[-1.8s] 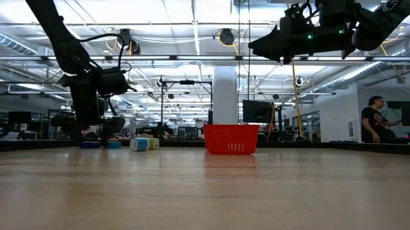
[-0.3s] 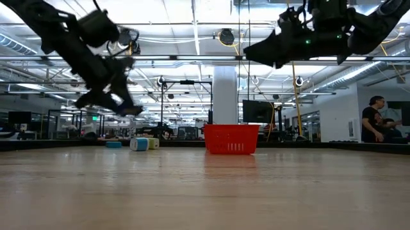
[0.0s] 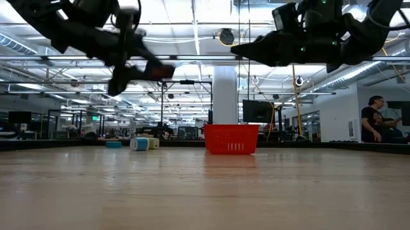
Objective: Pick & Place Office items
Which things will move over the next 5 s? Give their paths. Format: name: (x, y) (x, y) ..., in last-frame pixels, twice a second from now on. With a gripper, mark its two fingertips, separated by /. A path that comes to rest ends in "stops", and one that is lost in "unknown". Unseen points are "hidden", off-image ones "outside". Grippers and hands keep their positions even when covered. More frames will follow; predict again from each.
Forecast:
dark blue eraser: (160, 72) (181, 49) (191, 31) (188, 38) (209, 72) (216, 119) hidden hidden hidden hidden hidden
robot's left gripper: (159, 79)/(162, 67) (181, 58)/(182, 41) (191, 39)/(190, 21) (190, 48)/(190, 26) (180, 38)/(175, 12) (165, 45)/(168, 26) (166, 37)/(169, 17) (165, 42)/(168, 23) (130, 88)/(144, 82) (107, 130)/(123, 129) (118, 145)/(132, 143)
robot's right gripper: (233, 50)/(233, 51) (202, 47)/(202, 48) (200, 35)/(197, 36) (199, 33)/(198, 33) (211, 58)/(210, 59) (230, 106)/(230, 106) (230, 110)/(230, 110) (226, 97)/(227, 97) (236, 61)/(237, 64) (234, 52)/(236, 57) (235, 53)/(236, 57)

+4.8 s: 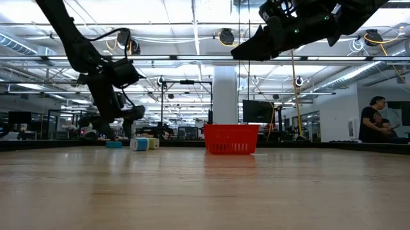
teal eraser: (113, 144) (107, 146) (86, 148) (61, 148) (61, 148) (61, 148) (50, 148) (43, 148) (50, 148) stops
blue and white sharpener: (139, 144) (155, 144) (168, 145) (174, 146) stops
robot's left gripper: (118, 139)/(132, 137) (125, 149)/(137, 143) (84, 139)/(95, 135) (67, 126)/(74, 125) (53, 130)/(55, 130) (44, 137)/(57, 138) (54, 145)/(86, 146) (35, 144)/(63, 149) (52, 127)/(73, 131) (26, 135)/(50, 141) (35, 148)/(58, 152)
robot's right gripper: (235, 52)/(236, 57) (235, 53)/(236, 57) (236, 56)/(237, 60) (236, 57)/(238, 61) (236, 55)/(237, 59) (237, 59)/(238, 63) stops

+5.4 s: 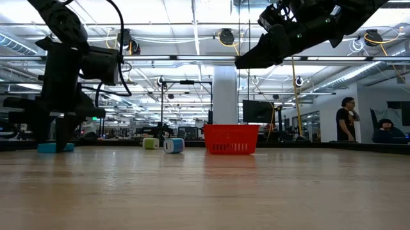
teal eraser: (56, 148) (117, 123) (180, 47) (196, 36) (202, 34) (206, 27) (215, 27) (217, 108) (230, 119) (235, 129) hidden
robot's left gripper: (44, 150)/(59, 152) (107, 128)/(115, 126) (175, 58)/(175, 42) (188, 48)/(186, 28) (196, 47)/(193, 29) (198, 41)/(195, 23) (200, 41)/(189, 6) (198, 70)/(207, 46) (197, 71)/(207, 47) (198, 67)/(209, 44) (200, 64)/(210, 40)
robot's right gripper: (239, 62)/(239, 66) (237, 62)/(239, 62) (227, 50)/(220, 52) (215, 30)/(208, 32) (214, 29)/(208, 32) (215, 21)/(212, 22) (223, 21)/(220, 24) (224, 99)/(224, 100) (236, 111)/(237, 111) (246, 119)/(246, 119) (244, 114)/(243, 115)

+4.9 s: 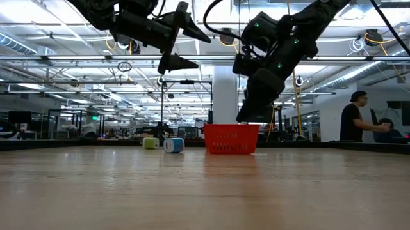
green and white sharpener: (151, 144) (151, 144) (151, 144) (158, 144) (165, 144) (167, 144) (167, 144) (167, 144) (167, 144) (168, 139) (177, 105)
robot's left gripper: (199, 65)/(210, 41) (184, 88)/(199, 69) (147, 129)/(170, 127) (150, 147)/(169, 145) (142, 132)/(160, 131) (172, 130)/(179, 136) (141, 146)/(149, 151) (164, 132)/(170, 140) (167, 144)/(169, 151) (168, 145)/(171, 149) (182, 109)/(185, 106)
robot's right gripper: (243, 116)/(243, 117) (241, 92)/(240, 95) (242, 73)/(240, 77) (241, 74)/(240, 77) (245, 78)/(243, 81) (244, 78)/(242, 81) (246, 79)/(243, 82) (244, 78)/(242, 81) (245, 78)/(242, 81) (245, 78)/(243, 81) (240, 75)/(236, 76)

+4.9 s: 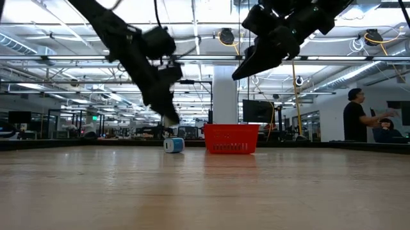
green and white sharpener: (172, 120) (199, 43) (203, 39) (207, 34) (214, 49) (220, 73) hidden hidden hidden hidden hidden
robot's left gripper: (176, 123)/(178, 123) (204, 50)/(204, 37) (212, 37)/(212, 22) (215, 40)/(215, 25) (219, 29)/(213, 2) (204, 36)/(196, 10) (205, 52)/(208, 35) (204, 53)/(209, 37) (206, 48)/(210, 31) (205, 48)/(211, 30) (173, 96)/(185, 89)
robot's right gripper: (240, 74)/(238, 76) (227, 45)/(224, 44) (226, 18)/(218, 19) (211, 29)/(206, 28) (214, 34)/(209, 34) (223, 73)/(223, 74) (235, 101)/(238, 103) (232, 124)/(235, 125) (227, 114)/(235, 117) (234, 50)/(233, 63) (250, 23)/(244, 37)

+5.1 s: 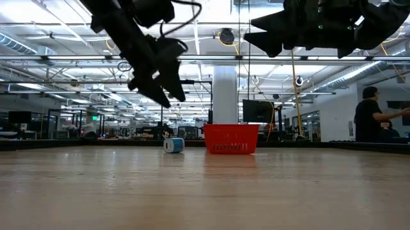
blue and white sharpener: (174, 146) (174, 146) (172, 145) (192, 52) (227, 13) (229, 15) (232, 15) (233, 18) (232, 27) (233, 56) (234, 85)
robot's left gripper: (171, 105)/(183, 99) (163, 146)/(176, 144) (167, 149)/(173, 148) (189, 64)/(193, 58) (227, 18)/(229, 10) (229, 22)/(231, 12) (233, 24)/(235, 14) (234, 25)/(236, 15) (233, 27)/(237, 7) (213, 22)/outside (176, 25)/(179, 13)
robot's right gripper: (250, 22)/(245, 37) (250, 22)/(245, 37) (250, 23)/(245, 38) (245, 40)/(242, 48) (234, 27)/(239, 22) (234, 27)/(241, 16) (234, 23)/(239, 16) (235, 21)/(238, 16) (235, 22)/(238, 19) (234, 34)/(237, 32) (235, 70)/(239, 71)

